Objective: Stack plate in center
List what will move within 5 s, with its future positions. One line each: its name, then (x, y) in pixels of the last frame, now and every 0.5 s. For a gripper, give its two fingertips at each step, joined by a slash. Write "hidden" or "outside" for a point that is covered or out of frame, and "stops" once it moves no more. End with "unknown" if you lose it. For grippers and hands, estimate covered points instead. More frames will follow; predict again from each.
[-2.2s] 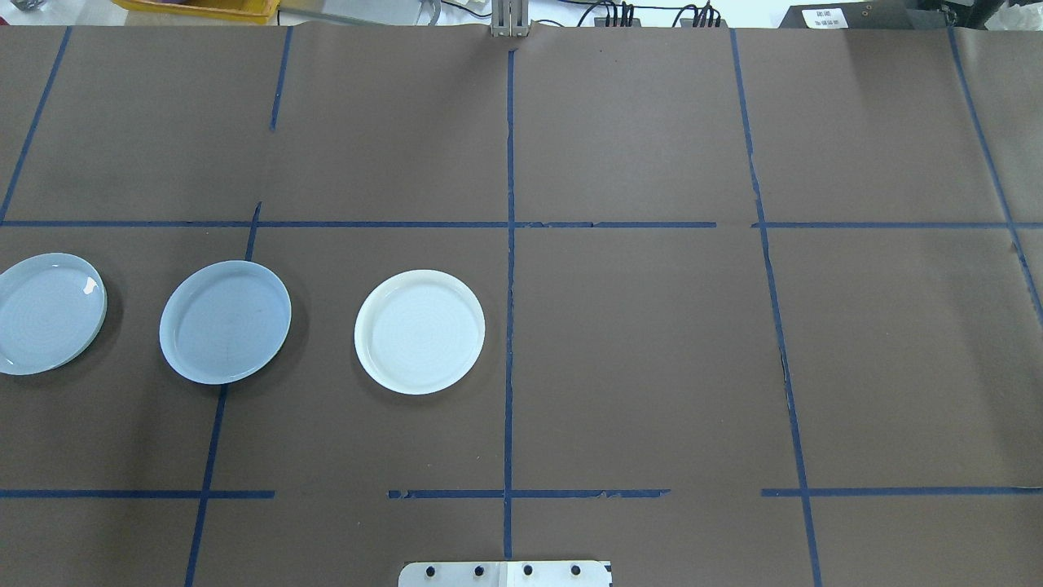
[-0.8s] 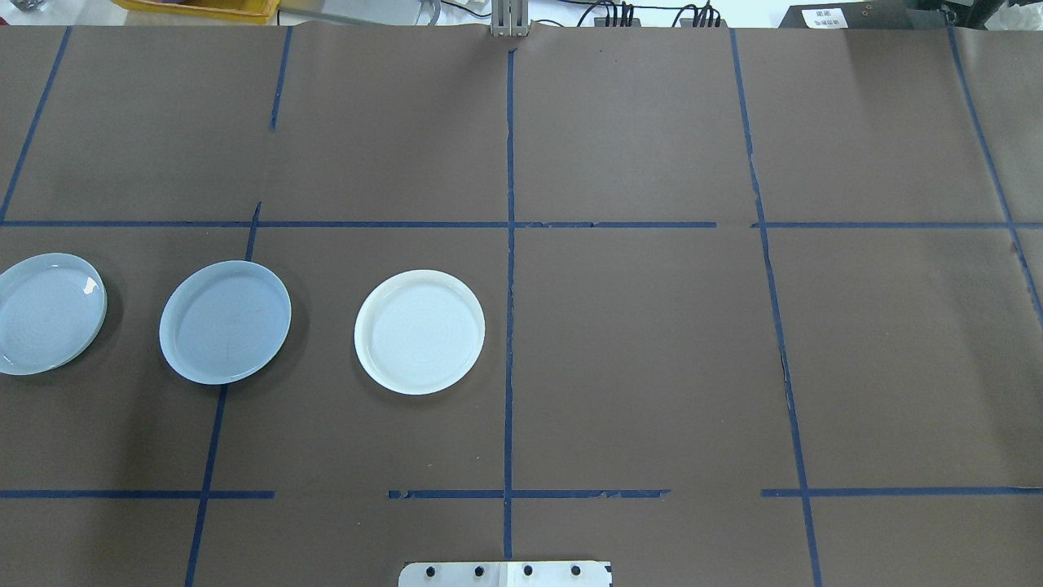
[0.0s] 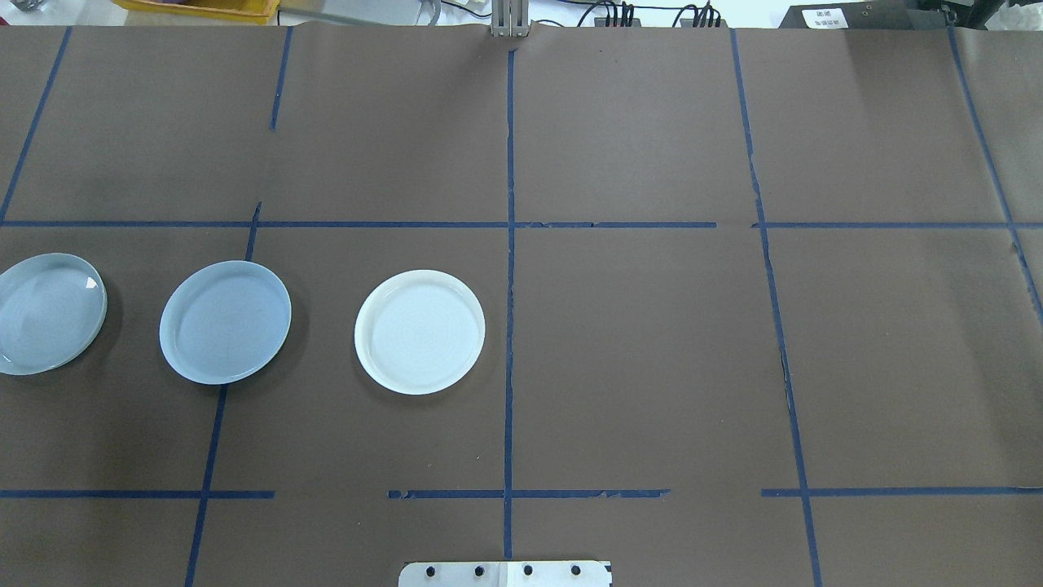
light blue plate: (41, 313) (41, 313) (40, 313) (35, 317) (53, 327) (44, 288) (83, 260) (155, 291) (203, 309) (225, 321) (225, 321)
black gripper: outside outside outside outside (3, 323)/(0, 329) outside (26, 272)/(23, 277) (98, 303)/(95, 308) (148, 314)/(139, 321) (232, 295)/(196, 315) (342, 282)/(290, 313)

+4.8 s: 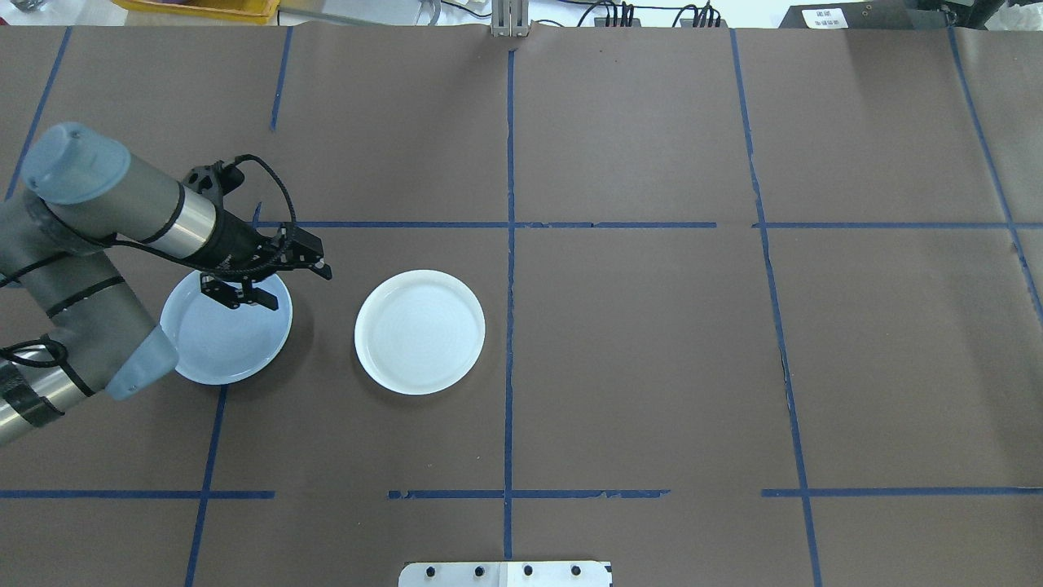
white plate: (419, 331) (419, 331) (419, 331) (419, 331) (411, 317) (349, 284) (293, 280) (209, 313) (225, 320) stops
black gripper: (329, 272)/(277, 303) (372, 304)/(318, 335) (381, 323)/(339, 346) (376, 336)/(353, 350) (358, 333)/(349, 341) (291, 303)/(286, 308) (233, 295)/(230, 300) (150, 321)/(147, 324) (155, 314)/(125, 325) (140, 293)/(91, 313) outside

